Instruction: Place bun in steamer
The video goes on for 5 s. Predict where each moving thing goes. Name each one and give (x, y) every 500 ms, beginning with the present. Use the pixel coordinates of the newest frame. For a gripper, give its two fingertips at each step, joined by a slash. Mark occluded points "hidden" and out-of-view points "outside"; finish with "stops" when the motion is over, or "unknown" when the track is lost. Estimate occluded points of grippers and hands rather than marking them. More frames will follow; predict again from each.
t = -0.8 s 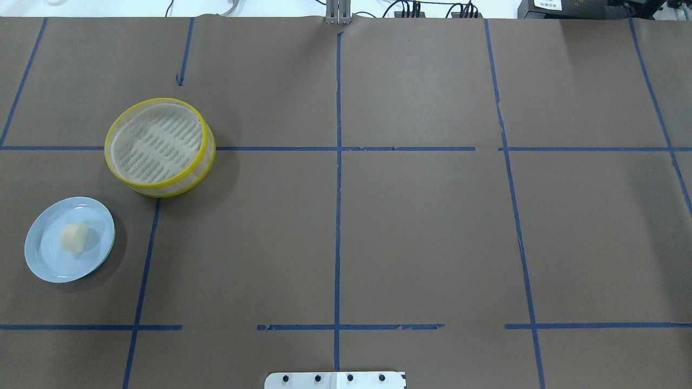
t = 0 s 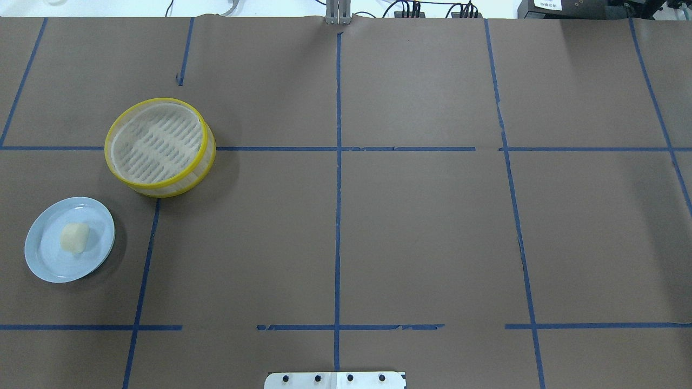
white bun: (73, 238) (73, 238) (73, 238) (73, 238) (73, 238) (73, 238) (73, 239) (75, 235) (71, 204) (99, 158) (129, 143)
robot's left gripper: outside outside (25, 199)/(66, 196) (51, 226)/(92, 222) (55, 233)/(94, 230) (57, 235)/(90, 232) (65, 234)/(86, 233) (73, 232)/(83, 231) (71, 202)/(83, 201) (96, 149)/(108, 147) (127, 136)/(139, 134)

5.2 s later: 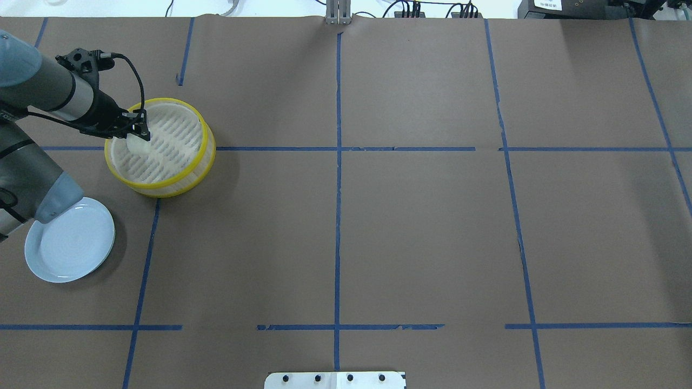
white bun: (138, 140) (153, 147) (158, 152) stops
robot's left gripper: (134, 137)/(145, 136) (148, 143)/(160, 142) (150, 149)/(165, 148) (152, 154)/(167, 153) (141, 150)/(175, 148) (87, 126)/(128, 125) outside outside outside outside outside

